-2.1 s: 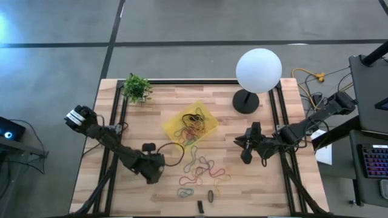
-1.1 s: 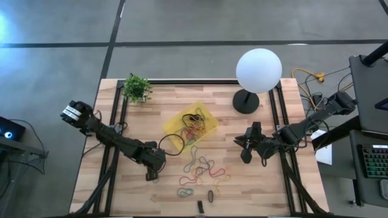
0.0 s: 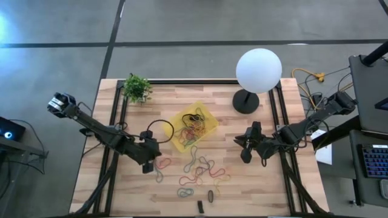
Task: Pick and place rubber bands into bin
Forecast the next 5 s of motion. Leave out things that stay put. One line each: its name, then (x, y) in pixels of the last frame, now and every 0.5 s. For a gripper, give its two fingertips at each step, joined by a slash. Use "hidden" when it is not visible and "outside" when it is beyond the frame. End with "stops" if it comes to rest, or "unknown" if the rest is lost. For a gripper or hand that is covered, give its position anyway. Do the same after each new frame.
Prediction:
robot's left gripper: (162, 154)/(162, 154) (161, 163)/(161, 166) (161, 164)/(160, 171) (162, 166)/(161, 173) (159, 168)/(159, 169) (164, 162)/(164, 162) (163, 156)/(163, 156) (161, 159)/(161, 166) (162, 163)/(163, 171) (161, 164)/(161, 168) (161, 165)/(161, 166)

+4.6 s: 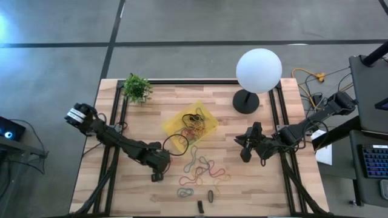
robot's left gripper: (160, 165)/(161, 167) (161, 165)/(161, 165) (168, 157)/(168, 157) (163, 157)/(163, 158) (162, 157)/(164, 165) (163, 164)/(164, 173) (162, 162)/(163, 168) (162, 162)/(162, 165) (162, 161)/(162, 164) stops

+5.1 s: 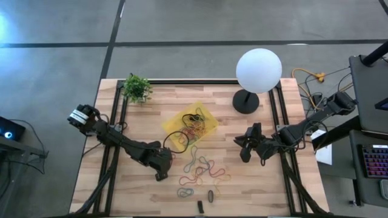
red rubber band: (167, 160) hidden (173, 167) (180, 164) (181, 141) (184, 132) (187, 133) stops
grey-blue rubber band: hidden hidden (170, 173) (179, 173) stops
robot's left gripper: (164, 162)/(164, 162) (166, 165)/(166, 165) (170, 166)/(170, 166) (178, 163)/(178, 163) (182, 134)/(182, 134) (183, 123)/(183, 123) (187, 132)/(187, 134) (188, 138)/(189, 142) (175, 146)/(175, 150) (170, 148)/(171, 152) (170, 148)/(170, 152)
robot's right gripper: (233, 140)/(234, 139) (233, 140)/(234, 139) (233, 140)/(234, 139) (233, 140)/(234, 139) (233, 140)/(234, 139) (233, 140)/(234, 138) (233, 140)/(234, 139) (230, 149)/(231, 147) (219, 169)/(219, 167) (221, 182)/(221, 177) (227, 180)/(226, 174)

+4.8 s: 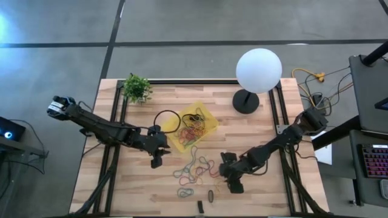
robot's right gripper: (225, 182)/(224, 175) (229, 179)/(228, 172) (229, 186)/(228, 180) (225, 186)/(225, 181) (224, 185)/(224, 180) (223, 183)/(224, 180) (223, 181)/(223, 178) (224, 180)/(224, 179) (227, 177)/(227, 177) (226, 177)/(226, 177) (218, 169)/(218, 169)

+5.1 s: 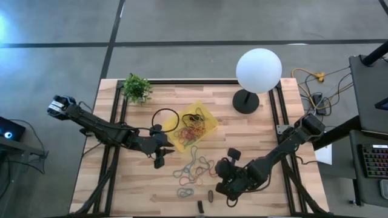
robot's left gripper: (174, 146)/(174, 150) (174, 146)/(175, 149) (174, 146)/(175, 149) (176, 145)/(176, 149) (176, 145)/(176, 149) (176, 145)/(176, 149) (173, 160)/(172, 164) (178, 164)/(178, 168) (177, 163)/(177, 166) (171, 162)/(171, 166) (171, 162)/(171, 166)
robot's right gripper: (216, 167)/(216, 167) (207, 153)/(207, 153) (201, 132)/(201, 132) (202, 112)/(202, 112) (203, 110)/(203, 110) (201, 117)/(203, 113) (203, 150)/(204, 146) (214, 172)/(215, 169) (210, 176)/(212, 170) stops

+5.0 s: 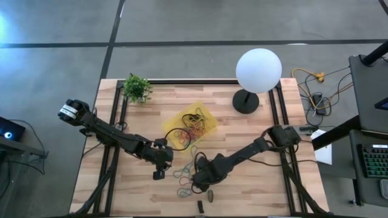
robot's left gripper: (171, 162)/(171, 166) (172, 163)/(172, 166) (172, 163)/(172, 166) (172, 161)/(172, 165) (173, 161)/(173, 164) (173, 160)/(173, 164) (177, 158)/(177, 162) (175, 153)/(175, 156) (173, 150)/(173, 154) stops
robot's right gripper: (207, 176)/(212, 170) (211, 173)/(216, 168) (213, 175)/(216, 172) (213, 169)/(213, 169) (220, 158)/(220, 158) (215, 143)/(215, 143) (203, 125)/(203, 125) (198, 119)/(198, 119) (195, 122)/(197, 119) (200, 162)/(199, 156) (208, 187)/(206, 181)

